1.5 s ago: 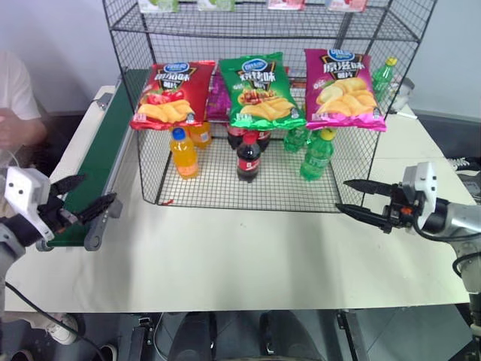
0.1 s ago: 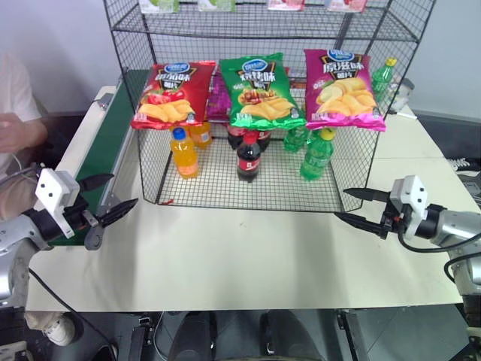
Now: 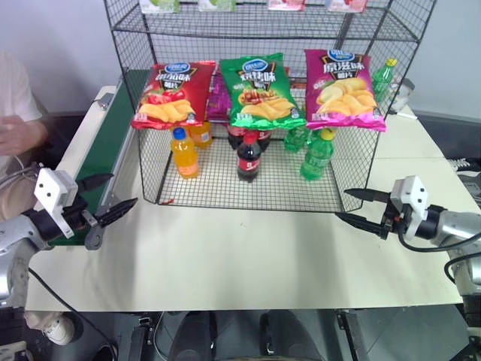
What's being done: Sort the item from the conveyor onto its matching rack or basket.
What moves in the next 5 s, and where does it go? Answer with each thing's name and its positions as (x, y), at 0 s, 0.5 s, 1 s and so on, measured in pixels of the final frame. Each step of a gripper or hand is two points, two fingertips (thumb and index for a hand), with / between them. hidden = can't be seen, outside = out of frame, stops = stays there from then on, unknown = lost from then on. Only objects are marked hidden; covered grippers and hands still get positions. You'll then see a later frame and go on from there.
green chip bag: (261, 91) (262, 91) (263, 92) (172, 99) (67, 84) (47, 96) (54, 100) (105, 65) (141, 81) (126, 99) (118, 114)
left gripper: (113, 174)/(138, 198) (112, 170)/(137, 193) (111, 165)/(137, 187) (114, 165)/(139, 187) (115, 165)/(140, 187) (114, 165)/(139, 188) (113, 168)/(139, 190) (115, 170)/(140, 192) (115, 172)/(140, 194) (112, 177)/(136, 199) (84, 184)/(115, 208)
right gripper: (343, 191)/(334, 214) (345, 194)/(336, 216) (346, 196)/(337, 218) (345, 196)/(337, 218) (344, 193)/(336, 216) (342, 187)/(332, 210) (339, 186)/(330, 209) (337, 187)/(328, 209) (335, 187)/(326, 209) (331, 184)/(323, 208) (296, 183)/(292, 218)
hand on the right: (9, 126)/(21, 129) (122, 124)/(136, 115) (234, 123)/(251, 101) (141, 106)/(154, 96) (38, 91)/(51, 96) (29, 109)/(35, 116) (29, 76)/(33, 72) (84, 51)/(88, 54) (119, 75)/(123, 79) (85, 111)/(95, 99) (43, 152)/(52, 157)
hand on the left: (1, 117)/(4, 128) outside outside outside outside outside (11, 56)/(2, 62) outside (27, 82)/(1, 92) (33, 88)/(1, 98) (38, 95)/(10, 107)

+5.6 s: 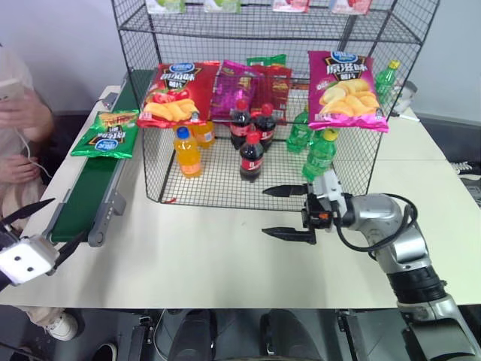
green chip bag: (107, 135) (100, 157) (89, 180) (76, 207) (69, 223) (86, 194) (126, 211) (182, 195) (213, 198) (221, 206) (234, 176)
left gripper: (55, 199)/(86, 232) (41, 214)/(70, 244) (44, 216)/(71, 245) (46, 215)/(72, 246) (62, 225)/(66, 237) (72, 203)/(78, 210) (113, 211)/(119, 215) (161, 197)/(168, 199) (190, 196)/(197, 198) (190, 199)/(198, 204) (161, 177)/(172, 195)
right gripper: (262, 192)/(262, 230) (259, 190)/(258, 227) (260, 198)/(260, 236) (260, 198)/(260, 236) (262, 197)/(262, 235) (264, 193)/(262, 231) (273, 191)/(276, 220) (262, 192)/(268, 219) (253, 200)/(253, 223) (243, 210)/(241, 216) (258, 183)/(255, 188)
hand on the right: (35, 159)/(41, 168) (35, 159)/(40, 167) (33, 160)/(38, 167) (33, 160)/(38, 167) (33, 159)/(38, 167) (33, 159)/(38, 167) (31, 162)/(35, 170) (16, 165)/(25, 173) (27, 165)/(32, 172) stops
hand on the left: (26, 92)/(1, 105) (7, 92)/(1, 102) (2, 92)/(1, 104) (2, 91)/(1, 104) (2, 92)/(1, 104) (2, 92)/(1, 104) (2, 96)/(1, 107) (1, 99)/(1, 110) (1, 102)/(1, 112) (1, 97)/(1, 109) (1, 96)/(1, 108)

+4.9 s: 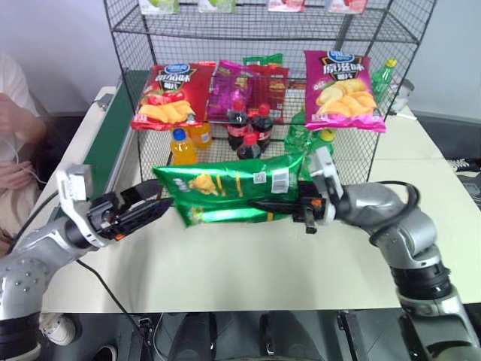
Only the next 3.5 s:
green chip bag: (229, 190) (251, 118) (261, 99) (262, 89) (256, 85) (254, 81) (253, 89) (250, 92)
left gripper: (163, 181)/(174, 200) (151, 160)/(167, 177) (146, 154)/(169, 173) (142, 151)/(170, 173) (144, 154)/(172, 175) (148, 157)/(176, 178) (152, 162)/(180, 182) (119, 177)/(143, 195)
right gripper: (250, 199)/(248, 203) (288, 121)/(285, 128) (278, 101)/(276, 108) (274, 87)/(272, 94) (269, 79)/(266, 86) (243, 68)/(234, 83) (211, 58)/(187, 90) (319, 181)/(310, 218)
hand on the left: (1, 96)/(1, 108) (1, 96)/(1, 108) (1, 105)/(1, 115) (1, 105)/(1, 115) (1, 106)/(1, 116) (1, 104)/(2, 114) (1, 100)/(6, 109) (2, 94)/(9, 105)

